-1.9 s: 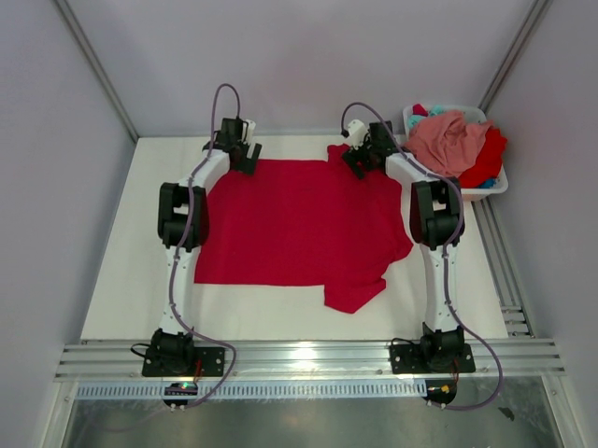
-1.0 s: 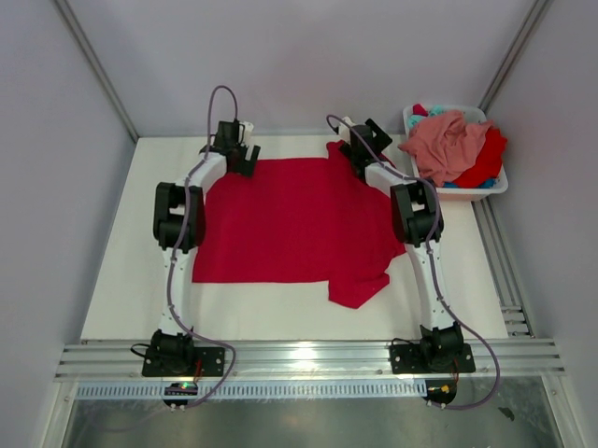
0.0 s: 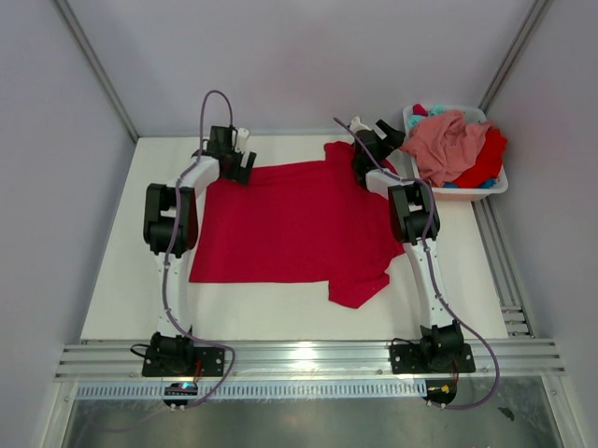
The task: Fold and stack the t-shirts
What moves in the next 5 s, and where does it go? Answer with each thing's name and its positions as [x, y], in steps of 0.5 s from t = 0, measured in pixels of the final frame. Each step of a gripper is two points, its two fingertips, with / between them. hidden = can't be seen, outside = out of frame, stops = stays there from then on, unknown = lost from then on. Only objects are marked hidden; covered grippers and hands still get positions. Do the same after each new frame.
robot's left gripper: [220, 171]/[245, 179] [228, 155]/[252, 164] [233, 164]/[257, 173] [234, 162]/[258, 172] [234, 158]/[258, 168] [231, 151]/[255, 162] [230, 151]/[254, 162] [227, 133]/[253, 144] [225, 172]/[251, 184] [226, 208]/[251, 221] [225, 205]/[250, 217]
robot's right gripper: [384, 148]/[402, 133] [369, 156]/[391, 141] [347, 168]/[369, 151] [334, 186]/[354, 167] [335, 210]/[353, 191] [334, 210]/[352, 191] [337, 210]/[355, 191] [340, 206]/[361, 189] [378, 206]/[404, 191] [403, 217]/[433, 211] [394, 237]/[425, 233]

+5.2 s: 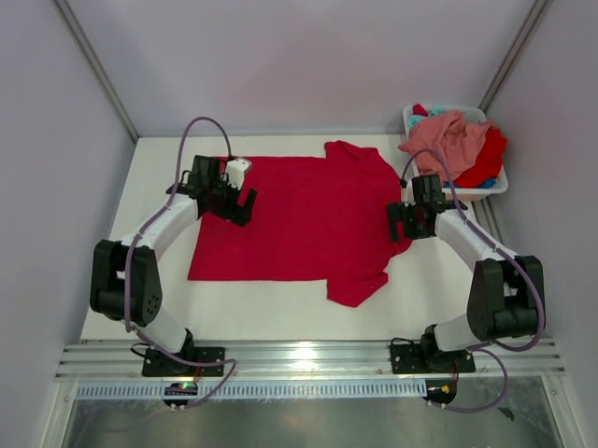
robot's left gripper: [225, 207]/[250, 219] [224, 209]/[249, 221] [223, 209]/[248, 222] [224, 209]/[249, 222] [224, 209]/[248, 222] [237, 236]/[254, 250] [224, 260]/[239, 277] [210, 259]/[228, 278] [209, 261]/[225, 280] [215, 251]/[233, 268] [214, 256]/[233, 273]
robot's right gripper: [393, 239]/[424, 235] [379, 252]/[406, 249] [391, 247]/[420, 244] [383, 252]/[411, 249] [377, 251]/[403, 249] [377, 251]/[403, 249] [377, 251]/[403, 249] [377, 251]/[403, 249] [379, 252]/[405, 249] [383, 245]/[410, 242] [388, 242]/[415, 238]

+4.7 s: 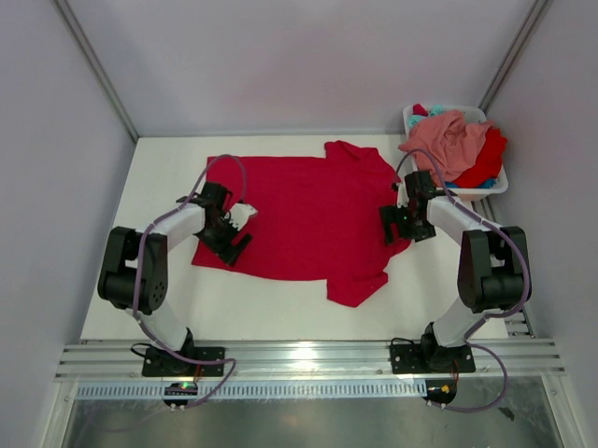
robot's left gripper: [216, 249]/[234, 265] [209, 265]/[229, 281] [209, 265]/[229, 281] [211, 253]/[231, 268] [209, 250]/[230, 265] [215, 227]/[237, 239] [218, 222]/[240, 234] [222, 200]/[245, 210] [215, 147]/[241, 154] [226, 155]/[249, 160] [223, 155]/[244, 160]
robot's right gripper: [387, 245]/[414, 241] [387, 233]/[415, 229] [387, 233]/[415, 229] [393, 234]/[422, 229] [400, 232]/[430, 226] [396, 235]/[426, 229] [395, 237]/[425, 229] [390, 202]/[418, 190] [377, 137]/[406, 127] [361, 161]/[383, 146] [362, 161]/[381, 143]

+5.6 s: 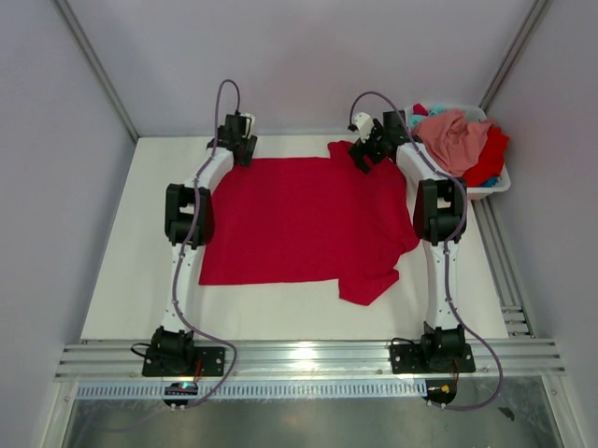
robot's left gripper: [222, 155]/[242, 161] [216, 157]/[234, 163] [222, 163]/[227, 165] [211, 157]/[231, 166] [211, 153]/[234, 162] [216, 158]/[238, 163] [209, 163]/[232, 166] [212, 139]/[236, 141] [217, 156]/[240, 158] [216, 158]/[238, 160] [206, 158]/[228, 159]
robot's right gripper: [355, 166]/[371, 146] [356, 171]/[371, 151] [355, 173]/[369, 154] [355, 173]/[370, 154] [356, 173]/[371, 154] [358, 175]/[374, 156] [360, 178]/[376, 159] [360, 182]/[376, 164] stops

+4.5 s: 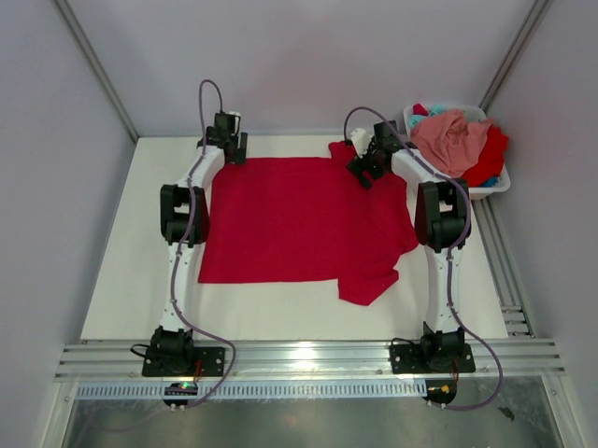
robot's left gripper: [215, 158]/[238, 160] [205, 158]/[227, 159] [213, 160]/[226, 160] [223, 162]/[223, 162] [224, 163]/[224, 163] [225, 166]/[225, 166] [225, 167]/[225, 167] stops
robot's right gripper: [361, 184]/[377, 166] [361, 184]/[377, 166] [361, 184]/[377, 166] [361, 183]/[378, 166] [366, 167]/[387, 150] [361, 158]/[380, 140] [352, 159]/[369, 139] [354, 164]/[369, 143] [354, 164]/[366, 145] [361, 160]/[361, 160] [363, 157]/[375, 138]

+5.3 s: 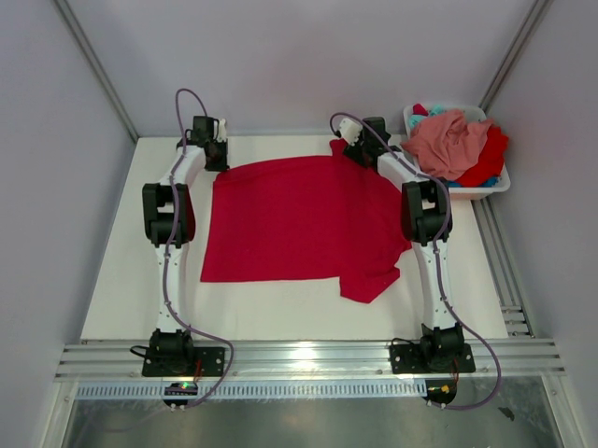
robot's left gripper: [227, 171]/[227, 171] [227, 171]/[227, 171] [218, 171]/[226, 171] [219, 172]/[220, 172] [216, 140]/[216, 140] [222, 157]/[222, 157] [227, 170]/[228, 170] [230, 172]/[231, 172] stops
robot's right gripper: [364, 156]/[377, 137] [367, 154]/[367, 154] [367, 154]/[367, 154] [369, 153]/[369, 153] [376, 138]/[376, 138] [347, 165]/[359, 152] [348, 164]/[359, 150] [350, 160]/[361, 146] [349, 158]/[359, 145] [353, 153]/[353, 153] [358, 152]/[358, 152]

